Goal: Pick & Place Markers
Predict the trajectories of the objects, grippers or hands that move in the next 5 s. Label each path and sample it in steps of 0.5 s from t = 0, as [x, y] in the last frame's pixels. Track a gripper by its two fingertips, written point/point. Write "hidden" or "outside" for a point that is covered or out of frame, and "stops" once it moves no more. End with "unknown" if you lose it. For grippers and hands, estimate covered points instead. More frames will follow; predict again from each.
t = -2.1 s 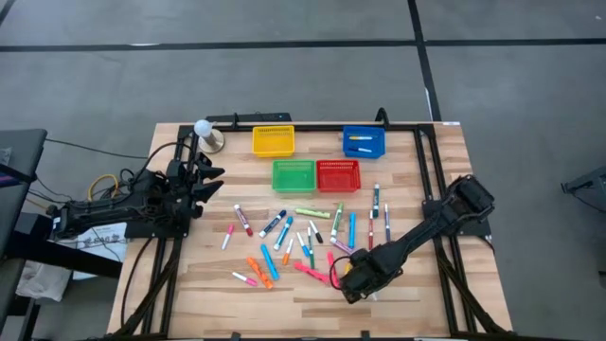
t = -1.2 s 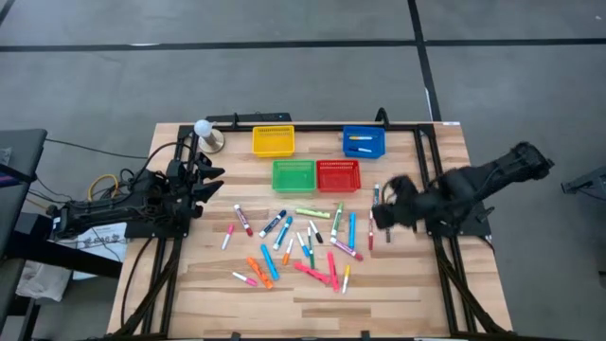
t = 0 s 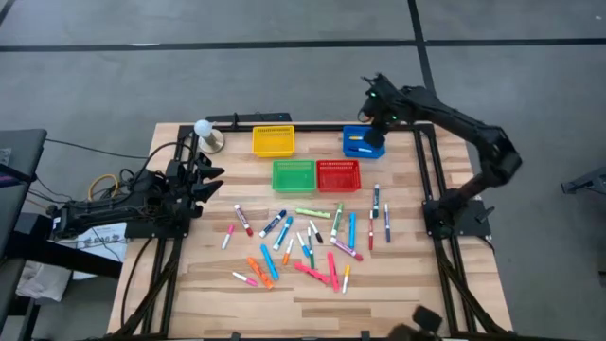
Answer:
robot's left gripper: [226, 170]/[224, 181] [226, 170]/[224, 181] [226, 170]/[224, 181] [231, 171]/[229, 182] [238, 173]/[236, 184] stops
robot's right gripper: [376, 126]/[377, 124] [366, 124]/[366, 122] [367, 134]/[368, 132] [365, 142]/[366, 140] [364, 144]/[364, 142] [363, 144]/[363, 143] [363, 147]/[363, 145] [362, 147]/[362, 145] [365, 145]/[365, 143] [364, 145]/[365, 141] [360, 142]/[362, 130]

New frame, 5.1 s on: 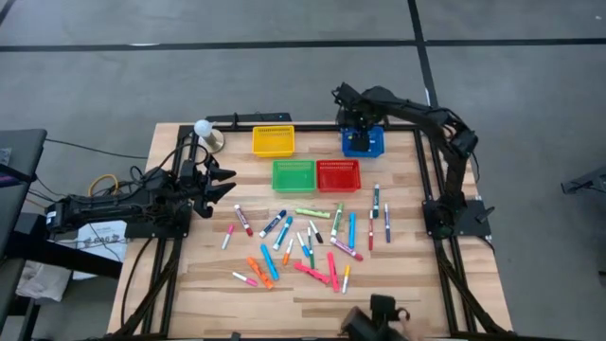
white marker with yellow cap: [346, 278] [346, 278] [346, 278] [346, 278] [346, 278] [346, 279] [348, 279] [352, 281] [358, 283] stops
robot's right gripper: [359, 138]/[361, 126] [361, 164]/[366, 152] [356, 218]/[365, 207] [348, 260]/[359, 251] [342, 279]/[355, 272] [340, 277]/[354, 272] [343, 276]/[357, 273] [351, 274]/[359, 272] [355, 274]/[359, 273] stops

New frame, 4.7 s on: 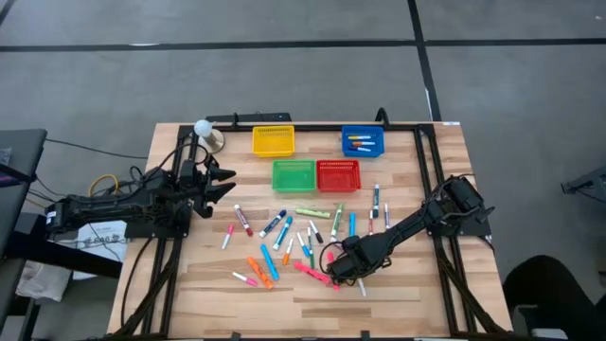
white marker with yellow cap: [361, 282] [361, 282] [362, 273] [364, 264] [365, 257] hidden hidden hidden hidden [365, 129] [363, 134]
robot's right gripper: [356, 274]/[359, 273] [357, 275]/[361, 274] [356, 275]/[359, 274] [352, 278]/[355, 277] [353, 238]/[356, 235] [356, 182]/[359, 179] [365, 132]/[366, 129] [361, 105]/[363, 102] [355, 117]/[356, 114] [357, 131]/[357, 128] [354, 135]/[355, 132]

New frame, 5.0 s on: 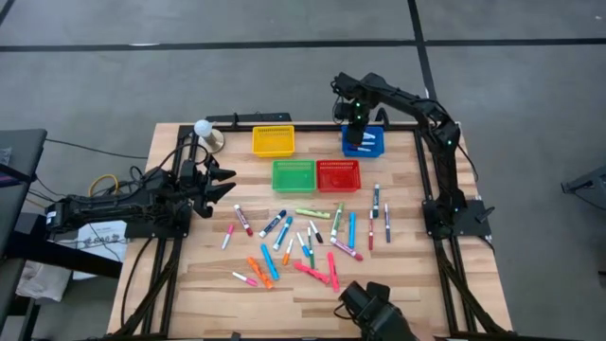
robot's left gripper: [238, 173]/[236, 184] [238, 173]/[236, 184] [238, 173]/[236, 184] [238, 173]/[236, 184] [238, 173]/[236, 184] [238, 173]/[236, 184] [234, 171]/[232, 181] [256, 177]/[252, 187] [286, 210]/[281, 219] [281, 230]/[276, 239] [275, 251]/[275, 260]
robot's right gripper: [354, 135]/[355, 132] [353, 140]/[354, 138] [353, 144]/[353, 141] [353, 145]/[354, 140] [356, 143]/[359, 136] [351, 132]/[355, 125] [354, 144]/[358, 134] [359, 174]/[363, 166] [362, 189]/[364, 182] [361, 191]/[364, 184] [359, 203]/[360, 194]

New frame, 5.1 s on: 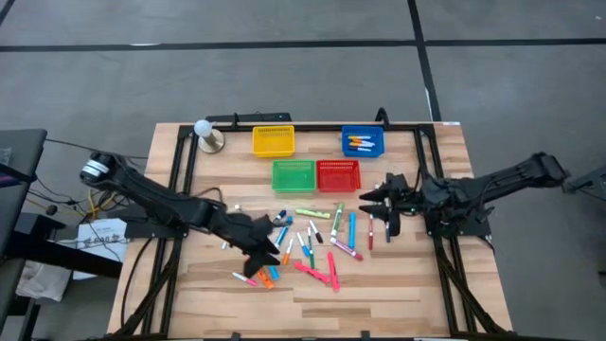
robot's left gripper: [281, 255]/[281, 264] [300, 266]/[303, 274] [300, 264]/[303, 272] [297, 251]/[303, 257] [295, 253]/[303, 257] [291, 248]/[299, 253] [290, 249]/[298, 253] [290, 247]/[298, 252] [291, 245]/[298, 250] [289, 246]/[294, 249] [292, 246]/[293, 247]
robot's right gripper: [359, 207]/[359, 198] [379, 211]/[375, 201] [406, 205]/[400, 194] [399, 208]/[395, 198] stops

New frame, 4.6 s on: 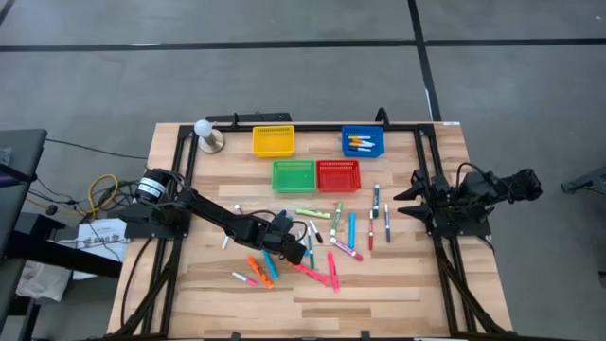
white marker with orange cap: hidden hidden hidden [307, 219] [314, 200] [317, 192] [317, 188] [318, 185] stops
robot's left gripper: [289, 246]/[293, 249] [293, 246]/[294, 247] [298, 237]/[300, 238] [306, 214]/[308, 215] [319, 190]/[320, 191] [320, 179]/[321, 180] stops
robot's right gripper: [397, 210]/[393, 200] [397, 210]/[393, 200] [398, 209]/[394, 200] [404, 191]/[399, 183] [373, 201]/[371, 194] [351, 197]/[349, 189] [324, 194]/[322, 185] [310, 195]/[309, 187] [311, 191]/[310, 185] stops

